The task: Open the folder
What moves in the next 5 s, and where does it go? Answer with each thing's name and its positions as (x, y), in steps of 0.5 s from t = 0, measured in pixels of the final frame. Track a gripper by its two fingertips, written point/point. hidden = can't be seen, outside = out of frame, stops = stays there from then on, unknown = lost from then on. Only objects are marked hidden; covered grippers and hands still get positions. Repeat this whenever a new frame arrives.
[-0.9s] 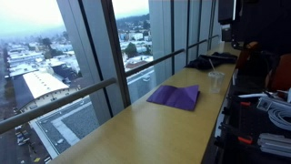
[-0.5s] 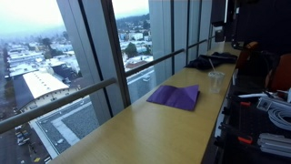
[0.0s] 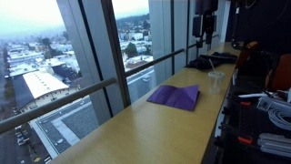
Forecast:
purple folder: (175, 97) (175, 97) (175, 97) (175, 97) (175, 97) (175, 97) (175, 97) (173, 99) (173, 97) (174, 95) (175, 89)
gripper: (208, 43)/(200, 48) (196, 51)/(188, 54) (192, 56)/(186, 59) (197, 62)/(192, 64) (199, 73)/(195, 76) (199, 82)/(195, 85) (197, 86)/(192, 89) (194, 90)/(191, 92) (193, 91)/(192, 92) (191, 85)/(191, 85) (195, 78)/(195, 78)

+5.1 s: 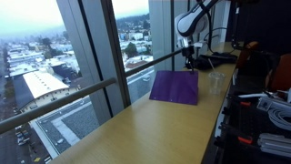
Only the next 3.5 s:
purple folder: (175, 87) (170, 70) (174, 80) (181, 89) (181, 92) (174, 89) (173, 88) (174, 101)
gripper: (193, 74)/(193, 74) (185, 55)/(185, 55) (191, 63)/(191, 63) (201, 80)/(201, 80) (201, 85)/(201, 85) (195, 80)/(195, 80) (194, 79)/(194, 82) (189, 66)/(187, 74)

